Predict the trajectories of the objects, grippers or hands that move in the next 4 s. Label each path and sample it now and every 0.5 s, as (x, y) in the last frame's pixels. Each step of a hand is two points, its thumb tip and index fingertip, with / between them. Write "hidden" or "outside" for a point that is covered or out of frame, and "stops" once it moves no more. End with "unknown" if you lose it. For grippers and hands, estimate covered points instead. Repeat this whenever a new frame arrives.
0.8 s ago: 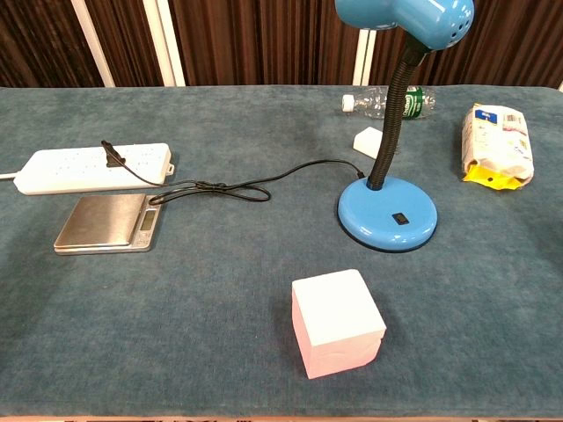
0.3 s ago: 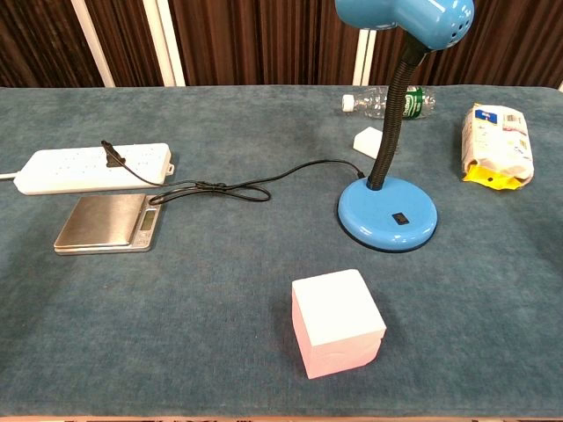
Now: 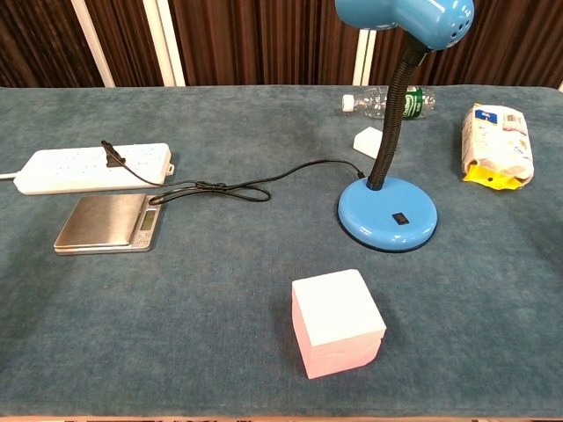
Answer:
right robot hand: outside outside outside (461, 235)/(415, 185) (442, 250)/(400, 202) (443, 258)/(401, 212) (445, 266)/(400, 221) (446, 266)/(400, 221) (545, 241)/(500, 149)

